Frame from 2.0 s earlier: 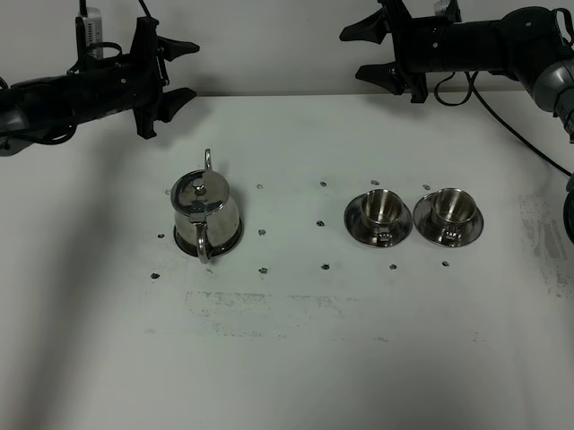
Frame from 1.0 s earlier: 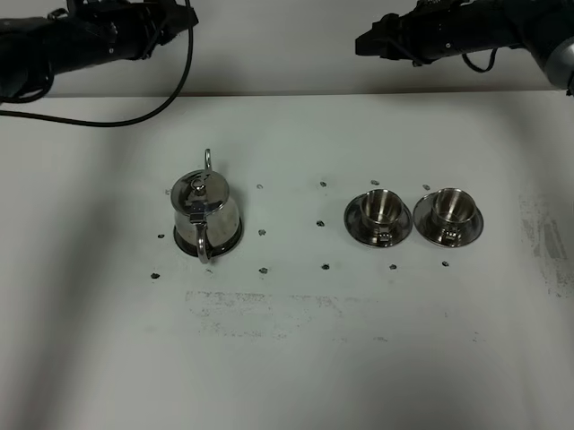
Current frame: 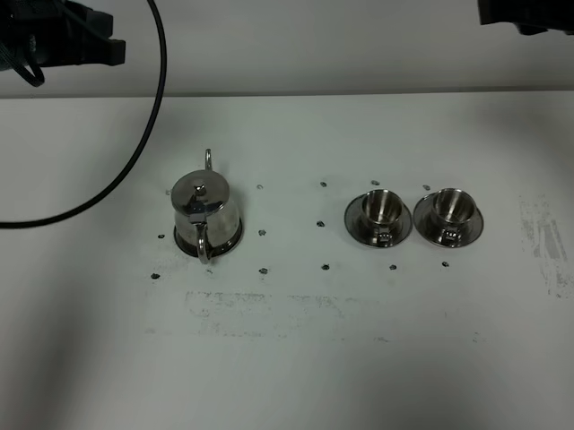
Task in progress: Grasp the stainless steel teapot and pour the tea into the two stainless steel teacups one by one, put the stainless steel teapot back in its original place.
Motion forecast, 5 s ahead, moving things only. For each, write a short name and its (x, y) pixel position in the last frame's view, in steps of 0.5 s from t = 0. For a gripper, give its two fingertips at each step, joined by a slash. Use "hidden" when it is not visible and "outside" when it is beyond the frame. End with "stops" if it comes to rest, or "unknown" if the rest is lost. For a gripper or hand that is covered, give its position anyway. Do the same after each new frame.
left gripper: (112, 21)/(124, 51) (150, 53)/(166, 71) (179, 81)/(197, 92) (192, 104)/(211, 115) (203, 121)/(221, 132) (198, 111)/(217, 122) (188, 98)/(207, 111) (173, 110)/(189, 128) (169, 136)/(201, 155) (165, 162)/(212, 178) (156, 181)/(209, 191)

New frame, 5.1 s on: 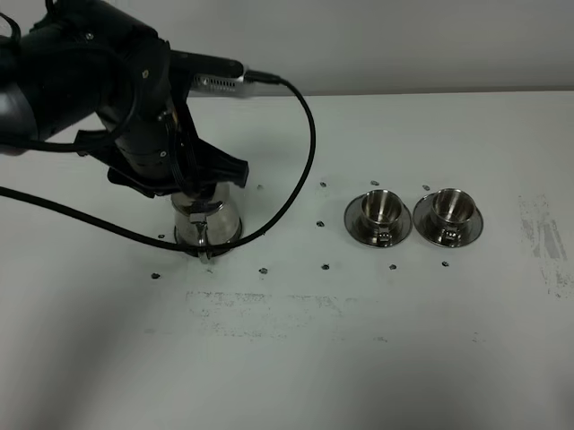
left gripper: (154, 184)/(208, 193) (165, 248)/(213, 264) (181, 257)/(224, 271) (170, 252)/(206, 266) (159, 246)/(188, 261) (149, 238)/(175, 255) (137, 212)/(164, 226) (152, 215)/(178, 229) (164, 218)/(199, 231) (163, 221)/(203, 236) (162, 228)/(204, 243)

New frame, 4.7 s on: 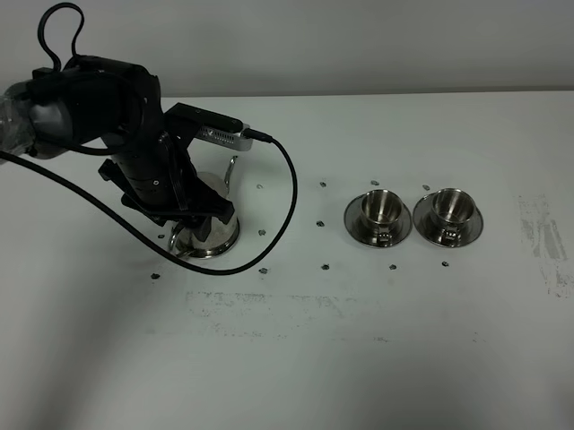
stainless steel teapot: (205, 211) (205, 211) (205, 207) (207, 205) (215, 196) (261, 162) (329, 123) (369, 125) (385, 136) (385, 127) (382, 129)
left gripper: (162, 224)/(203, 239) (161, 231)/(204, 245) (175, 231)/(194, 240) (181, 231)/(191, 237) (186, 221)/(196, 227) (228, 183)/(236, 189) (289, 138)/(297, 145) (329, 132)/(335, 139) (344, 138)/(349, 146) (345, 130)/(350, 139) (344, 126)/(348, 135)

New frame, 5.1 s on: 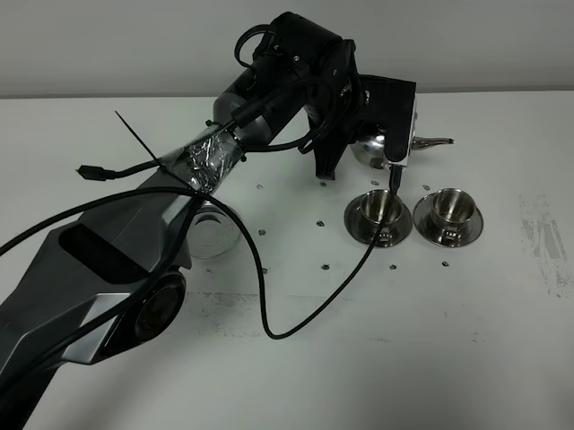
stainless steel teapot: (381, 131) (393, 135) (408, 136) (408, 136) (403, 136) (400, 136) (400, 139) (402, 144) (405, 144) (407, 142) (409, 140)
left gripper: (344, 125)/(348, 134) (356, 125)/(359, 134) (371, 123)/(373, 132) (374, 119)/(374, 128) (372, 114)/(370, 123) (372, 111)/(369, 120) (374, 113)/(370, 122) (378, 117)/(374, 125) (382, 116)/(377, 123) (386, 113)/(380, 121) (389, 111)/(382, 118)

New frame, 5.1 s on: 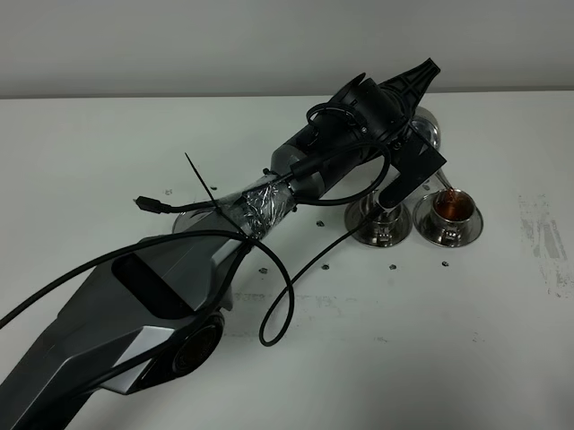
stainless steel teapot: (409, 140) (410, 138) (411, 135) (412, 134) (411, 133) (407, 133) (417, 159) (435, 199) (445, 233) (454, 266) (418, 230)
left gripper: (390, 111)/(383, 117) (392, 108)/(385, 115) (394, 106)/(387, 111) (395, 104)/(388, 110) (389, 106)/(383, 112) (379, 109)/(376, 117) (382, 143)/(381, 152) (392, 195)/(394, 204) (402, 231)/(405, 241) (413, 264)/(416, 274) (378, 225)/(381, 235)

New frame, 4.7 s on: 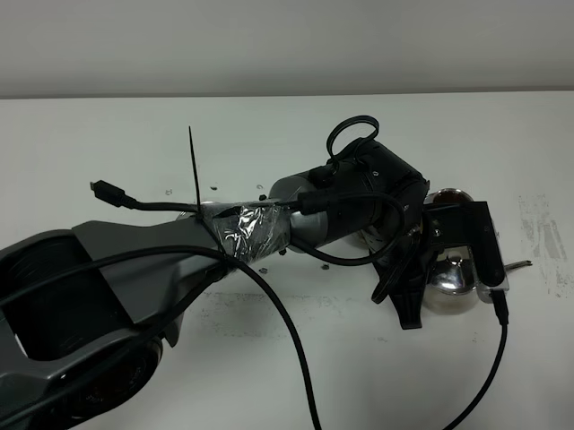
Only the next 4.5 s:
stainless steel teapot: (454, 271) (398, 206) (342, 142) (321, 139) (306, 140) (313, 148) (327, 151) (330, 147) (330, 142) (336, 139)
left gripper: (413, 269)/(417, 279) (358, 201)/(361, 210) (302, 133)/(304, 142) (286, 123)/(285, 132) (275, 119)/(272, 127) (285, 124)/(281, 132) (303, 124)/(298, 132) (309, 118)/(302, 125) (311, 112)/(304, 119) (319, 108)/(312, 114)

